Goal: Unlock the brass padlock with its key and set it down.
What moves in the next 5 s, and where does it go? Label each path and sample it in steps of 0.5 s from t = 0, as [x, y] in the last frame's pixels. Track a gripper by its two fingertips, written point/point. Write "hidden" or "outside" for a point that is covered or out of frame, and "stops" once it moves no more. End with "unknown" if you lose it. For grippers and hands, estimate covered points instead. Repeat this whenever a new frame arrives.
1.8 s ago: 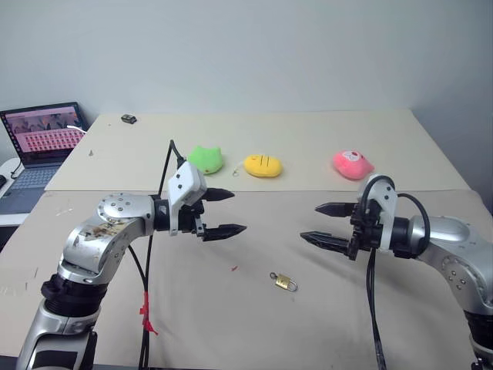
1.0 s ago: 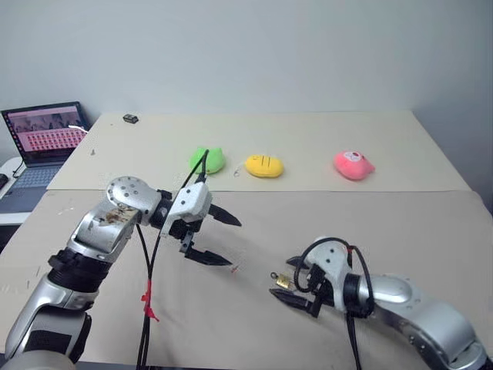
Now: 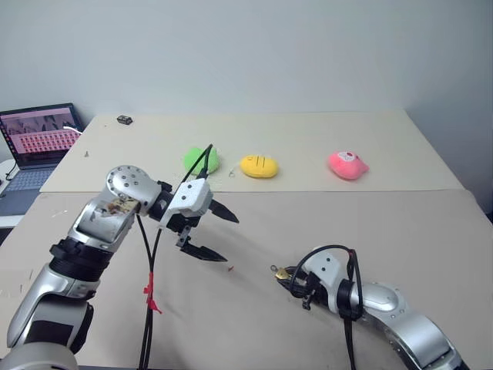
brass padlock: [285, 275] [298, 238] [288, 230] [283, 226] [282, 224] [280, 222] [279, 220] [277, 216] stops
small metal key: [274, 269] [287, 234] [276, 227] [270, 223] hidden hidden hidden [263, 210] [262, 210] hidden hidden
left gripper: [240, 223]/[228, 261] [238, 234]/[247, 250] [256, 229]/[264, 239] [269, 225]/[275, 231] [272, 223]/[278, 227] [274, 221]/[278, 225] [273, 220]/[278, 224] [273, 219]/[279, 224] [273, 218]/[279, 223] [272, 217]/[276, 222] [271, 216]/[274, 220]
right gripper: [284, 269]/[277, 279] [297, 230]/[292, 243] [285, 222]/[282, 236] [279, 217]/[276, 232] [278, 215]/[275, 230] [276, 214]/[273, 228] [275, 212]/[272, 227] [273, 207]/[271, 222] [271, 206]/[269, 220] stops

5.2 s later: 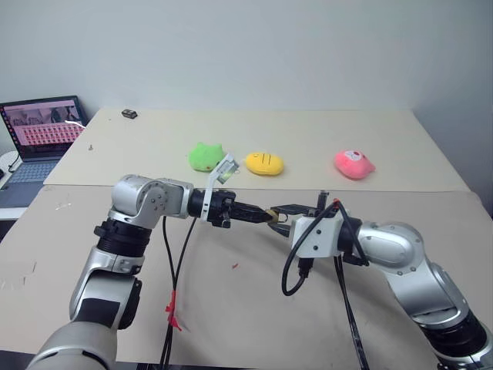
brass padlock: [274, 217] [278, 214] [282, 212] [283, 209] [284, 209] [283, 214] stops
left gripper: [271, 216]/[273, 219] [272, 214]/[274, 217] [274, 212]/[276, 216] [272, 211]/[275, 213] [274, 211]/[275, 213] [271, 217]/[272, 221] [268, 216]/[271, 220] [273, 203]/[275, 205] [275, 207]/[276, 209] stops
right gripper: [270, 208]/[267, 224] [274, 206]/[271, 221] [278, 203]/[274, 218] [280, 201]/[276, 216] [281, 201]/[277, 216] [280, 206]/[276, 220] stops

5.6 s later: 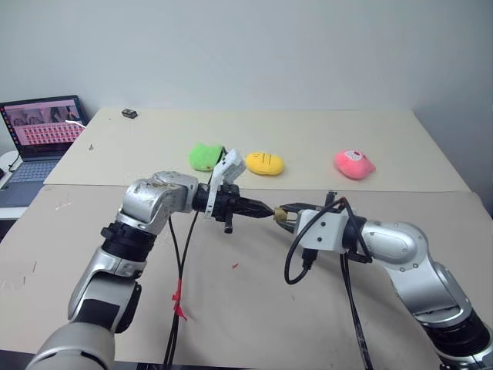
brass padlock: [283, 215] [283, 212] [283, 210] [283, 207] [287, 203] [287, 199] [281, 201] [280, 202] [279, 202] stops
left gripper: [273, 211]/[274, 214] [277, 207]/[280, 210] [281, 201]/[284, 204] [283, 200]/[285, 203] [280, 204]/[283, 207] [280, 205]/[283, 208] [281, 205]/[284, 208] [282, 204]/[285, 207] [281, 203]/[284, 206] stops
right gripper: [279, 207]/[276, 221] [280, 203]/[276, 218] [280, 201]/[276, 216] [280, 198]/[276, 213] [283, 195]/[279, 210] [284, 190]/[281, 206] [277, 193]/[274, 209] [276, 193]/[272, 211] [279, 190]/[274, 210] [302, 181]/[295, 195] [294, 189]/[289, 199]

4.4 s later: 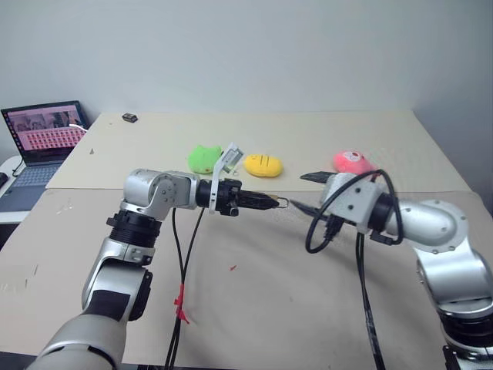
brass padlock: [275, 201] [276, 200] [277, 199] [274, 192] [275, 197] [274, 197] [278, 198] [279, 198] [279, 199] [282, 200] [286, 200]
left gripper: [277, 201]/[280, 204] [278, 201]/[280, 204] [280, 201]/[282, 204] [278, 193]/[280, 197] [277, 197]/[280, 200] [277, 198]/[280, 201] [281, 200]/[284, 203] [282, 200]/[285, 203] [283, 200]/[286, 203] [285, 201]/[288, 204] [288, 202]/[291, 205]
right gripper: [300, 177]/[289, 200] [296, 188]/[291, 198] [287, 196]/[285, 201] [282, 191]/[280, 196] [283, 199]/[280, 202] [287, 200]/[285, 203] [305, 199]/[303, 201] [299, 202]/[297, 206] [297, 199]/[292, 208] [297, 195]/[290, 208] [293, 198]/[290, 205]

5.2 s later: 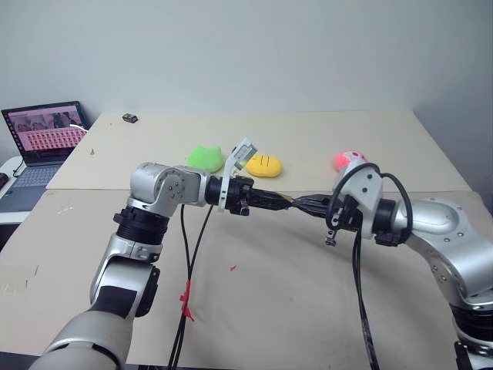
brass padlock: [287, 200] [290, 193] [293, 185] [290, 182] [285, 177] [284, 182] [281, 196] [278, 227] [274, 259] [272, 267] [272, 256]
small metal key: hidden hidden [281, 177] [276, 178] [272, 174] [271, 179] [268, 194] [265, 226] [261, 258] [260, 266] [260, 257]
left gripper: [289, 202]/[292, 205] [283, 197]/[287, 200] [275, 192]/[279, 194] [270, 190]/[274, 192] [270, 192]/[274, 195] [273, 194]/[277, 196] [261, 190]/[265, 192] [221, 183]/[221, 205] [215, 189]/[215, 217] [218, 193]/[217, 223] [221, 195]/[219, 226]
right gripper: [292, 200]/[290, 203] [297, 193]/[294, 196] [302, 185]/[299, 188] [300, 179]/[297, 183] [296, 172]/[294, 178] [295, 177]/[292, 182] [292, 191]/[290, 197] [288, 222]/[286, 227] [282, 256]/[281, 261] [279, 262]/[278, 266] [278, 249]/[277, 253]

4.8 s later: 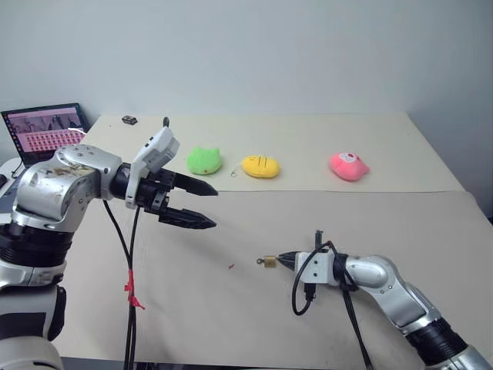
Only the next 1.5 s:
brass padlock: [272, 261] [272, 248] [275, 247] [277, 248]
small metal key: [260, 261] [260, 250] [263, 246] [266, 247]
left gripper: [219, 194]/[217, 225] [225, 197]/[222, 227] [232, 197]/[230, 229] [229, 202]/[224, 237]
right gripper: [278, 255]/[277, 259] [278, 240]/[278, 245] [283, 234]/[283, 247] [324, 223]/[316, 249]

